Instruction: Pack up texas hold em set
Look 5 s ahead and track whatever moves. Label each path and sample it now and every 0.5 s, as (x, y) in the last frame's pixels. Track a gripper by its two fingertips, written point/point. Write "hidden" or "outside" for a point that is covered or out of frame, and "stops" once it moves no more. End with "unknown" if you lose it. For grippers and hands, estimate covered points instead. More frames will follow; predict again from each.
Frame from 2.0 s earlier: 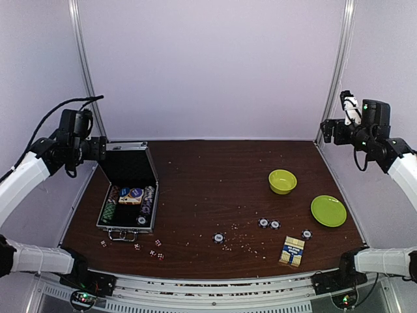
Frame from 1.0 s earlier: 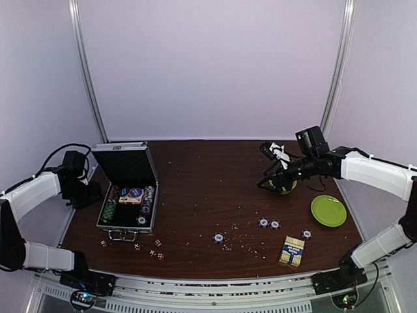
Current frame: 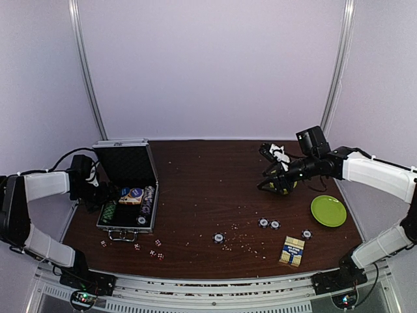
open aluminum poker case: (127, 188) (135, 185) (157, 176) (167, 172) (179, 168) (188, 167) (191, 167) (195, 170) (201, 174) stops
purple and white poker chip: (141, 220) (150, 216) (176, 205) (185, 200) (197, 196) (206, 194) (209, 195) (211, 199) (215, 205) stops
left gripper: (119, 189)/(116, 199) (129, 187)/(126, 197) (150, 180)/(148, 191) (160, 175)/(158, 185) (172, 172)/(169, 181) (180, 172)/(177, 182) (183, 173)/(180, 182) (186, 175)/(183, 184) (186, 172)/(184, 184) (192, 168)/(189, 184) (213, 181)/(206, 196)
right gripper: (263, 174)/(257, 187) (262, 177)/(257, 190) (256, 179)/(250, 192) (225, 179)/(220, 191) (206, 180)/(201, 191) (212, 176)/(208, 187) (220, 175)/(218, 187) (224, 188)/(225, 201) (234, 193)/(232, 205) (252, 187)/(246, 199) (263, 183)/(257, 193)

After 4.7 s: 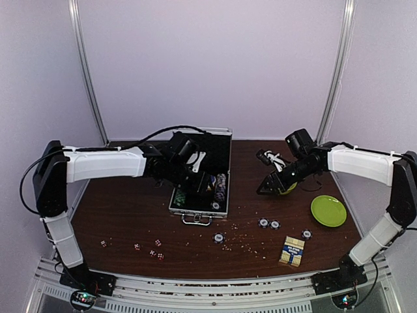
left gripper: (211, 177)/(205, 194) (214, 184)/(207, 198) (217, 192)/(209, 202) (220, 199)/(211, 205) (220, 199)/(212, 205) (219, 198)/(211, 204) (218, 196)/(211, 202) (217, 195)/(208, 201) (213, 194)/(204, 201) (200, 196)/(191, 205) (179, 203)/(168, 215)
right gripper: (263, 183)/(257, 193) (263, 184)/(258, 194) (264, 185)/(258, 194) (265, 186)/(259, 195) (265, 186)/(259, 196) (264, 187)/(259, 197) (264, 188)/(259, 198) (263, 189)/(258, 200) (263, 189)/(258, 200) (264, 194)/(260, 204) (267, 206)/(264, 216)

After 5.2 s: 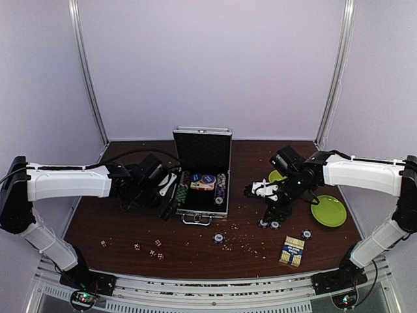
purple and white poker chip: (263, 223) (263, 223) (263, 223) (263, 223) (263, 224) (243, 196) hidden hidden hidden hidden hidden
left gripper: (175, 209)/(164, 220) (179, 205)/(171, 216) (180, 205)/(173, 216) (180, 205)/(173, 216) (180, 205)/(173, 216) (174, 193)/(170, 210) (167, 192)/(163, 211) (164, 193)/(160, 212) (164, 195)/(160, 214) stops
right gripper: (267, 213)/(263, 222) (261, 220)/(262, 230) (259, 221)/(261, 230) (259, 222)/(261, 230) (259, 224)/(260, 229) (240, 195)/(241, 200) (224, 199)/(225, 204) (217, 202)/(217, 207) stops

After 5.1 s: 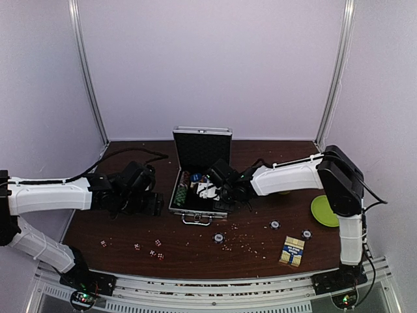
red die: (158, 243) (158, 243) hidden hidden hidden (166, 237) hidden hidden hidden hidden (192, 192)
left gripper: (164, 196)/(160, 216) (163, 202)/(157, 220) (164, 215)/(157, 229) (166, 232)/(159, 241) (164, 242)/(159, 246) (168, 237)/(163, 240) (200, 198)/(196, 200) (201, 195)/(197, 196) (201, 195)/(197, 196) (203, 193)/(197, 196) (201, 183)/(194, 188)
right gripper: (214, 202)/(214, 209) (216, 201)/(215, 209) (228, 200)/(226, 209) (246, 201)/(244, 209) (255, 201)/(252, 209) (255, 201)/(252, 209) (256, 201)/(254, 209) (256, 202)/(254, 209) (255, 203)/(253, 211) (256, 204)/(254, 213) (256, 205)/(254, 214)

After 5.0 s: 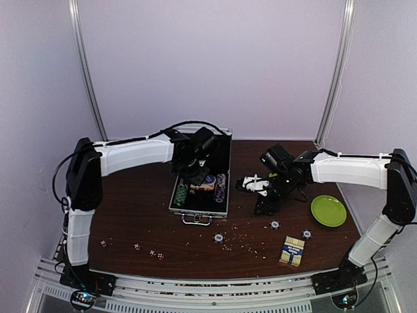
red die: (104, 244) (104, 244) (104, 244) (104, 244) (105, 243) (122, 226) (179, 186) (197, 189) (198, 191) hidden hidden
left gripper: (205, 181)/(197, 185) (151, 225)/(144, 231) (119, 234)/(106, 238) (108, 241)/(96, 243) (109, 240)/(100, 243) (124, 223)/(118, 225) (182, 182)/(175, 184) (200, 187)/(194, 189) (201, 189)/(194, 191) stops

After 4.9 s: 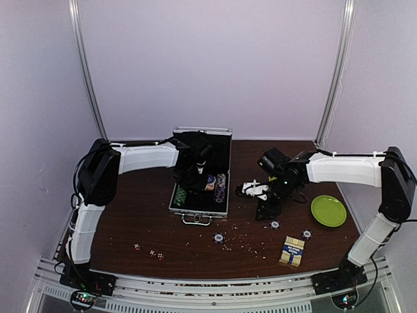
red die: (137, 246) (137, 246) (137, 246) (137, 246) (137, 247) (142, 244) (150, 221) hidden hidden hidden hidden
left gripper: (201, 190)/(192, 192) (197, 186)/(189, 189) (161, 229)/(154, 234) (147, 244)/(137, 249) (144, 246)/(134, 248) (145, 243)/(139, 244) (163, 215)/(156, 216) (202, 194)/(195, 195) (207, 191)/(200, 192) stops

